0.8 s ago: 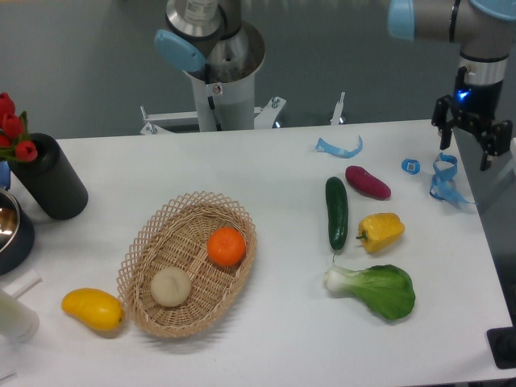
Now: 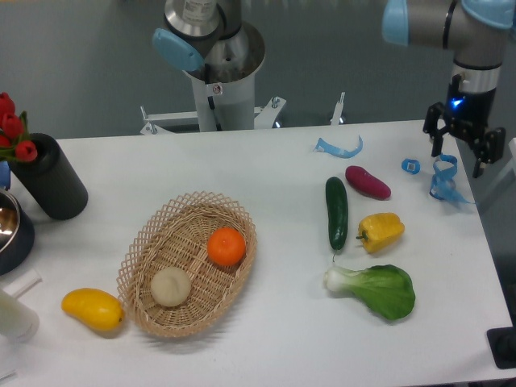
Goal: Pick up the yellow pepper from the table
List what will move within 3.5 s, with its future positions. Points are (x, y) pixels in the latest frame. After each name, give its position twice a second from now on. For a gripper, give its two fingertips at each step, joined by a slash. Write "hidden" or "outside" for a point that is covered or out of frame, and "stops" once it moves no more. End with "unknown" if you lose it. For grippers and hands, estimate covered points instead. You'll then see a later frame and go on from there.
yellow bell pepper: (381, 232) (381, 232) (381, 232) (381, 232) (378, 232) (388, 233) (382, 240) (362, 250)
gripper: (476, 174)/(438, 156) (436, 209)/(399, 187) (407, 227)/(374, 201) (396, 236)/(366, 209) (386, 239)/(369, 222) (386, 233)/(382, 229) (403, 235)/(396, 232) (350, 253)/(341, 250)

